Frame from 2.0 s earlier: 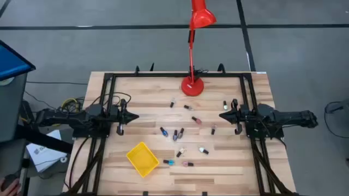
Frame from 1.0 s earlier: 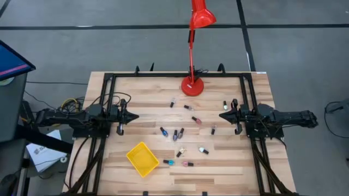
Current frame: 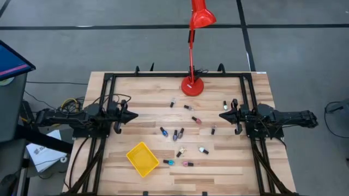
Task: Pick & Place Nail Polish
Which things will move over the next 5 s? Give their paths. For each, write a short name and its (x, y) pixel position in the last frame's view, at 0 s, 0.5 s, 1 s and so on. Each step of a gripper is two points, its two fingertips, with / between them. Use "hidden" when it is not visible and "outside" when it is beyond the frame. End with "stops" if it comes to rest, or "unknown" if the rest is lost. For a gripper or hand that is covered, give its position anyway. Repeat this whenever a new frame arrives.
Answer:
silver nail polish bottle: (173, 103) (173, 103) (173, 103) (173, 103) (173, 103) (172, 106) (170, 112) (168, 119) (163, 128) (153, 139) (144, 150)
robot's left gripper: (138, 115)/(138, 115) (134, 102)/(134, 102) (167, 101)/(168, 102) (170, 98)/(175, 103) (171, 101)/(177, 105) (171, 103)/(176, 107) (173, 105)/(174, 106) (180, 104)/(181, 106) (150, 140)/(149, 142) (140, 156)/(139, 158) (137, 155)/(136, 157)

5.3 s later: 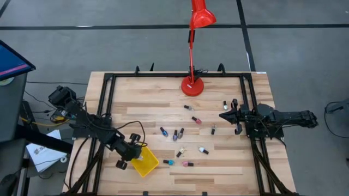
blue nail polish bottle: (164, 132) (164, 132) (164, 132) (164, 132) (164, 132) (164, 132) (165, 131) (166, 128) (156, 139) (143, 157) (143, 160)
robot's left gripper: (138, 156)/(137, 158) (138, 156)/(137, 159) (142, 154)/(140, 160) (161, 128)/(158, 134) (165, 126)/(162, 131) (165, 130)/(162, 134) (164, 131)/(163, 132) (165, 127)/(164, 129) (157, 135)/(156, 136) (141, 157)/(140, 159) (143, 160)/(142, 162)

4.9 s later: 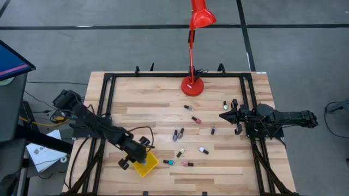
robot's left gripper: (142, 159)/(140, 161) (143, 160)/(142, 162) (145, 160)/(144, 162) (147, 158)/(144, 163) (157, 137)/(155, 144) (168, 139)/(167, 146) (171, 154)/(169, 161) (170, 159)/(168, 165) (171, 158)/(170, 164) (171, 158)/(170, 164) (168, 159)/(167, 165)

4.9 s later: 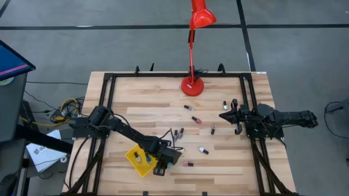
teal nail polish bottle: (168, 163) (168, 163) (169, 162) (161, 154) (153, 145) hidden hidden hidden hidden hidden hidden
robot's left gripper: (168, 159)/(166, 165) (167, 161)/(166, 166) (167, 162)/(167, 163) (170, 158)/(170, 160) (150, 146)/(150, 147) (135, 154)/(134, 156) (137, 152)/(136, 154) (142, 152)/(141, 154) (141, 154)/(140, 155) (140, 154)/(138, 156) (147, 152)/(145, 155)

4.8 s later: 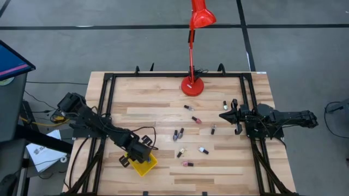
grey glitter nail polish bottle: (189, 108) (189, 108) (189, 108) (189, 108) (189, 108) (189, 108) (189, 108) (182, 114) (171, 124) (160, 134) (147, 150)
robot's left gripper: (142, 155)/(140, 157) (161, 130)/(159, 137) (177, 107)/(180, 117) (186, 100)/(187, 108) (187, 103)/(189, 112) (187, 105)/(188, 113) (189, 108)/(190, 114) (189, 110)/(189, 112) (189, 109)/(189, 110) (169, 120)/(169, 122) (142, 152)/(141, 154)

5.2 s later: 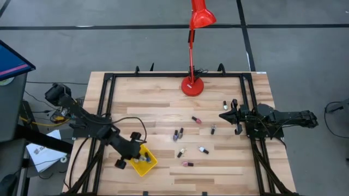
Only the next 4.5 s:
grey glitter nail polish bottle: (141, 157) (141, 156) (143, 152) stops
robot's left gripper: (140, 156)/(139, 157) (139, 153)/(139, 155) (141, 149)/(141, 152) (143, 148)/(141, 154) (154, 131)/(153, 139) (174, 116)/(174, 124) (179, 121)/(180, 128) (180, 124)/(181, 132) (182, 129)/(183, 136) (178, 129)/(180, 136)

